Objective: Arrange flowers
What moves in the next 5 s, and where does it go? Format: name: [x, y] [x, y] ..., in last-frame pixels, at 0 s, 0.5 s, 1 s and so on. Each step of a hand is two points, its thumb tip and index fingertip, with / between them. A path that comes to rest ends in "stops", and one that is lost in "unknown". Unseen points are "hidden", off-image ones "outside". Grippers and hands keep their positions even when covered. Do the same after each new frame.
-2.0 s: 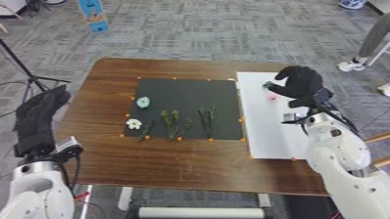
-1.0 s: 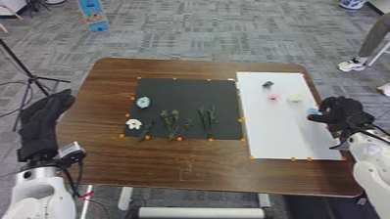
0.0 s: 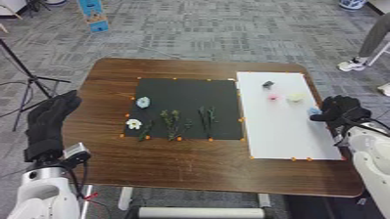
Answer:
light blue flower: [314, 112] [312, 111] hidden hidden hidden [184, 93] [170, 97] [164, 101] [167, 104] [165, 108] [164, 110]
left black-gloved robot hand: [80, 100]/[76, 92] [83, 98]/[79, 90] [82, 98]/[78, 90] [82, 100]/[78, 92] [82, 101]/[78, 93] [85, 100]/[82, 92] [93, 96]/[90, 88] stops
right black-gloved robot hand: [311, 118]/[321, 109] [305, 114]/[316, 108] [305, 112]/[311, 108] [268, 106]/[270, 102] [220, 100]/[220, 94] [186, 98]/[184, 91] [170, 102]/[168, 95] [164, 106]/[162, 98] [167, 107]/[167, 100] [168, 109]/[169, 100] [169, 96]/[171, 85]

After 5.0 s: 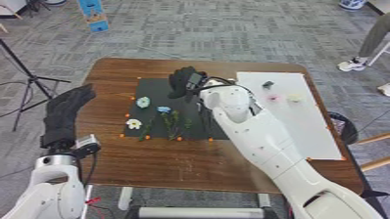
pink flower: [273, 97] hidden [273, 97] [273, 97] [273, 98] [273, 98] [267, 97] [236, 93] [204, 90] [190, 96] [187, 104]
left black-gloved robot hand: [94, 94]/[91, 85] [90, 94]/[87, 85] [93, 98]/[90, 89] [93, 99]/[90, 90] [94, 99]/[91, 91] [95, 100]/[92, 91] [95, 101]/[91, 92] [87, 103]/[83, 94] [79, 105]/[75, 96] [78, 103]/[75, 94] [83, 99]/[80, 91]
right black-gloved robot hand: [169, 96]/[171, 85] [191, 59]/[197, 48] [261, 64]/[269, 53] [262, 89]/[269, 77] [265, 93]/[270, 83] [268, 98]/[271, 88] [264, 101]/[266, 92] [233, 97]/[234, 88] [201, 93]/[201, 84] [187, 99]/[186, 90] [184, 106]/[185, 97]

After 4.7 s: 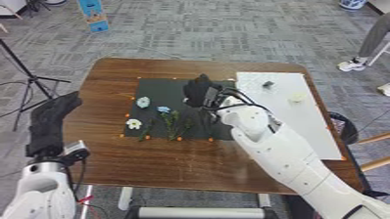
pink flower: [189, 100] [186, 106] [184, 113] stops
large cream flower: [297, 98] [297, 98] [297, 98] hidden hidden hidden [297, 98] [297, 99] [300, 100] [300, 97] [273, 81]
left black-gloved robot hand: [80, 101]/[77, 92] [84, 98]/[81, 90] [88, 96]/[85, 87] [91, 89]/[89, 80] [94, 80]/[93, 72] [96, 76]/[95, 67] [93, 84]/[92, 76] [93, 85]/[92, 76] [94, 84]/[92, 76] [92, 84]/[91, 75] [91, 82]/[90, 73]
right black-gloved robot hand: [186, 103]/[185, 96] [183, 107]/[184, 98] [180, 111]/[183, 101] [203, 105]/[207, 91] [233, 96]/[236, 77] [263, 92]/[267, 70] [288, 106]/[294, 86] [290, 106]/[294, 92] [293, 106]/[298, 96] [293, 102]/[297, 93] [267, 84]/[269, 76]

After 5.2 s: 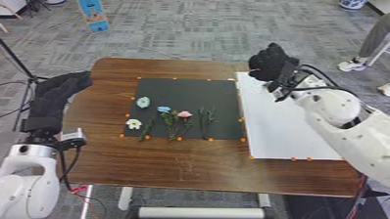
large cream flower: [255, 72] [217, 90] [213, 97] [211, 101] [214, 103] stops
left black-gloved robot hand: [91, 82]/[90, 72] [95, 78]/[93, 69] [99, 77]/[98, 68] [101, 77]/[99, 67] [99, 78]/[98, 68] [98, 79]/[96, 70] [99, 79]/[97, 70] [101, 80]/[99, 71] [101, 82]/[100, 73] [99, 83]/[98, 73] [97, 83]/[96, 74]
right black-gloved robot hand: [250, 74]/[251, 66] [214, 93]/[211, 85] [210, 101]/[206, 93] [207, 107]/[204, 98] [209, 102]/[208, 90] [222, 86]/[222, 72] [251, 83]/[255, 67] [255, 90]/[260, 75] [260, 93]/[265, 81] [257, 89]/[263, 82] [255, 85]/[261, 83]

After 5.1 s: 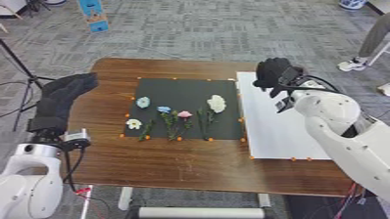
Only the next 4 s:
dark teal flower: [261, 86] [245, 98] [229, 110] [219, 118] stops
left black-gloved robot hand: [97, 83]/[96, 74] [98, 83]/[97, 73] [99, 82]/[98, 73] [100, 82]/[99, 73] [101, 82]/[100, 73] [102, 83]/[101, 74] [84, 71]/[81, 61] [58, 54]/[54, 43] [57, 55]/[52, 44]
right black-gloved robot hand: [254, 84]/[260, 83] [239, 97]/[244, 94] [224, 110]/[228, 105] [215, 118]/[219, 112] [214, 118]/[220, 111] [213, 119]/[221, 109] [245, 87]/[248, 75] [304, 76]/[286, 61] [351, 86]/[313, 72]

